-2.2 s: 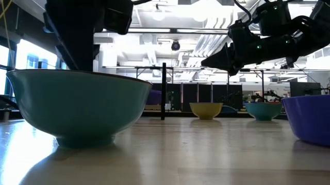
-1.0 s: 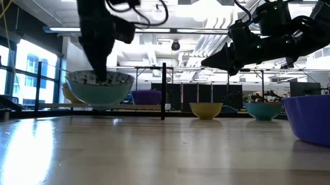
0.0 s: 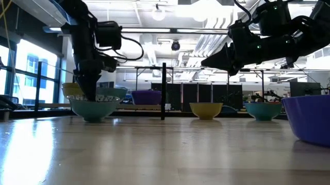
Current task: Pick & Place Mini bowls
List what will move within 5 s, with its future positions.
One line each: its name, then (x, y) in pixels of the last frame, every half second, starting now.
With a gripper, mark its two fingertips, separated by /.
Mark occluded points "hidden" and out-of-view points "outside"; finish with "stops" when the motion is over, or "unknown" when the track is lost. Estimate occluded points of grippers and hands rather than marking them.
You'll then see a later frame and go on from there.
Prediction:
teal bowl: (93, 107) (90, 109) (90, 109) (90, 109) (90, 109) (90, 109) (90, 109) (90, 109) (88, 108) (87, 100) (100, 70)
robot's left gripper: (91, 104)/(91, 104) (92, 92)/(93, 92) (95, 67)/(95, 67) (122, 62)/(122, 62) (138, 52)/(138, 51) (111, 66)/(111, 65) (87, 82)/(85, 82) (91, 94)/(89, 100) (84, 105)/(84, 107) (87, 100)/(87, 100) (100, 64)/(100, 65)

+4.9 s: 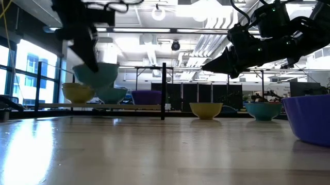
teal bowl: (96, 76) (110, 58) (111, 73) (111, 82) (111, 85) (111, 87) (110, 89) stops
robot's left gripper: (97, 72)/(97, 72) (116, 51)/(117, 51) (115, 68)/(115, 68) (116, 78)/(117, 78) (113, 84)/(113, 84) (115, 85)/(115, 85) (115, 85)/(115, 86) (112, 86)/(113, 86) (114, 79)/(116, 80) (116, 80)/(116, 80) (113, 85)/(113, 85)

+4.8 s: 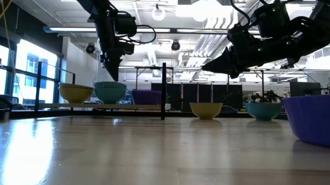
robot's left gripper: (116, 81)/(116, 81) (114, 81)/(114, 81) (111, 81)/(111, 81) (109, 84)/(109, 84) (123, 76)/(123, 76) (119, 80)/(119, 80) (118, 86)/(118, 86) (122, 88)/(123, 88) (132, 68)/(132, 68) (134, 62)/(134, 62) (132, 57)/(132, 57)
robot's right gripper: (203, 68)/(203, 68) (203, 68)/(203, 68) (203, 68)/(203, 68) (203, 68)/(203, 68) (203, 68)/(203, 68) (203, 68)/(203, 68) (203, 68)/(203, 68) (203, 68)/(203, 68) (203, 68)/(203, 68) (202, 63)/(202, 63) (215, 65)/(215, 65)

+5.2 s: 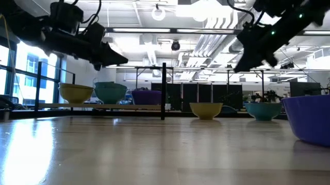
teal bowl: (263, 111) (263, 111) (263, 111) (262, 111) (258, 110) (233, 84) (197, 85) (162, 94) (155, 102) (146, 108) (141, 109)
robot's left gripper: (128, 60)/(128, 60) (124, 66)/(124, 66) stops
robot's right gripper: (234, 72)/(234, 72) (269, 93)/(276, 92) (280, 100)/(292, 100) (277, 109)/(284, 110) (273, 108)/(275, 108) (244, 81)/(245, 82) (212, 85)/(213, 85) (174, 94)/(175, 95) (165, 103)/(166, 104) (163, 103)/(165, 103) (155, 101)/(159, 103)

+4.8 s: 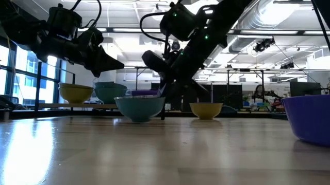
robot's left gripper: (124, 65)/(124, 65) (123, 64)/(123, 64) (121, 61)/(121, 61) (125, 63)/(125, 63) (128, 75)/(126, 75) (141, 90)/(139, 90) (140, 100)/(137, 103) (144, 100)/(141, 102) (144, 100)/(142, 102) (140, 114)/(137, 117) (143, 100)/(141, 102)
robot's right gripper: (157, 103)/(158, 104) (154, 87)/(160, 90) (176, 66)/(176, 66) (206, 61)/(206, 61) (208, 63)/(208, 63) (209, 64)/(209, 64) stops

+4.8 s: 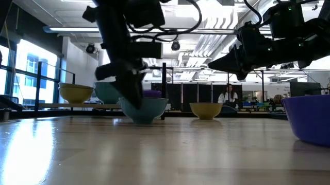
teal bowl: (143, 109) (144, 109) (144, 109) (144, 109) (138, 105) (126, 92) (114, 80) (107, 75) (109, 80) (110, 85) (110, 85)
robot's left gripper: (140, 108)/(137, 111) (140, 102)/(139, 103) (140, 102)/(137, 104) (140, 107)/(138, 109) (134, 110)/(134, 110) (119, 66)/(119, 66) (111, 66)/(111, 66) (113, 74)/(113, 74) (113, 82)/(113, 82) (114, 85)/(114, 85) (110, 80)/(110, 81)

